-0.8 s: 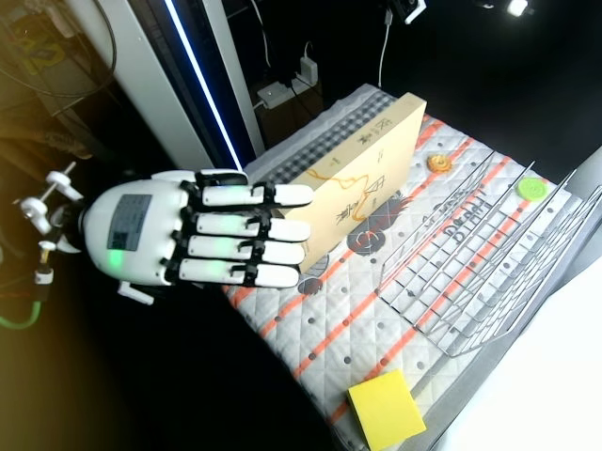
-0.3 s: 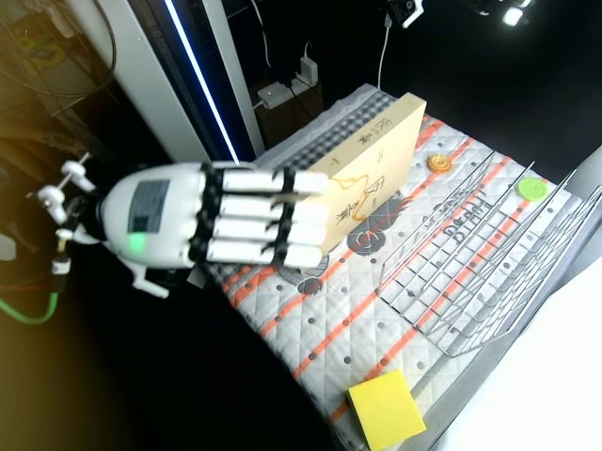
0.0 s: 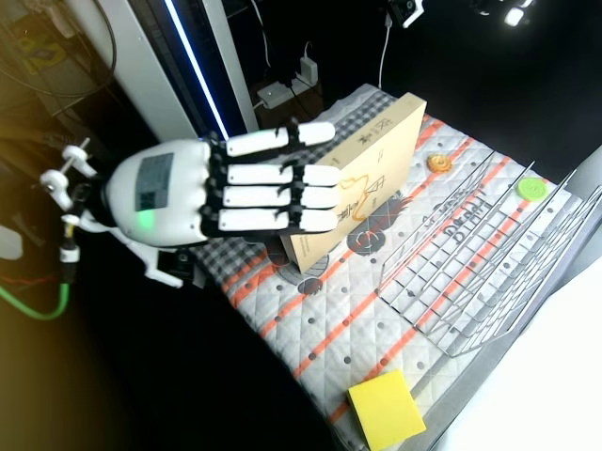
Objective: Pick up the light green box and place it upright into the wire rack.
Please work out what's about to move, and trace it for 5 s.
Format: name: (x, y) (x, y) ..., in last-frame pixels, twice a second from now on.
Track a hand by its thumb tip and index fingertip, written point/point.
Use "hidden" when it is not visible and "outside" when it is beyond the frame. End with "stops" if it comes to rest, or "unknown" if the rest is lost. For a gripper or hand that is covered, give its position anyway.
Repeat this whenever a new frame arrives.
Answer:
pale cream-green flat box: (347, 182) (347, 182) (344, 180) (356, 162) (400, 131) (441, 137) (457, 163) (462, 170) (461, 180) (461, 195) (462, 211)
white five-fingered robot hand: (271, 165)/(334, 132) (297, 179)/(389, 163) (300, 179)/(362, 179) (308, 164)/(358, 173) (341, 133)/(400, 140) (386, 134)/(448, 145) (409, 163)/(471, 178) (417, 171)/(479, 186) (422, 181)/(477, 199) (383, 164)/(459, 179) (333, 141)/(436, 150)

